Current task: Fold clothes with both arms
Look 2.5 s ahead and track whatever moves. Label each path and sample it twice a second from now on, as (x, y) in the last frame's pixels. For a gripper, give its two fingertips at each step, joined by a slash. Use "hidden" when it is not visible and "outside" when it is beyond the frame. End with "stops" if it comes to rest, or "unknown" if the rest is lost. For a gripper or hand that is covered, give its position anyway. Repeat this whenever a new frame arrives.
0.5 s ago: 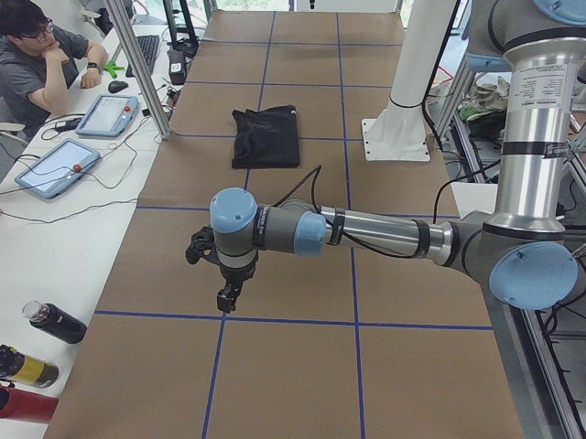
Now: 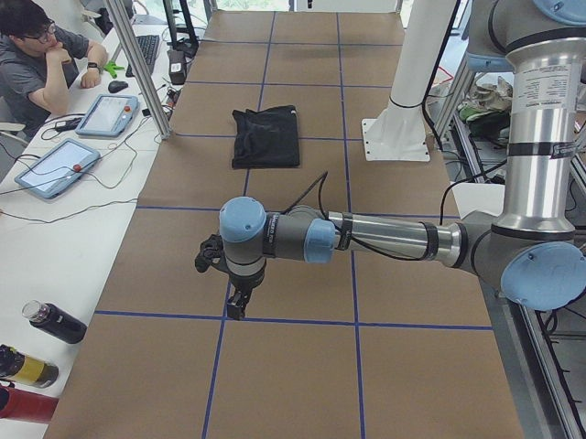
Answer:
robot's left gripper: (240, 313)/(256, 283) (245, 318)/(260, 287) (249, 322)/(264, 291) (250, 323)/(264, 292) stops

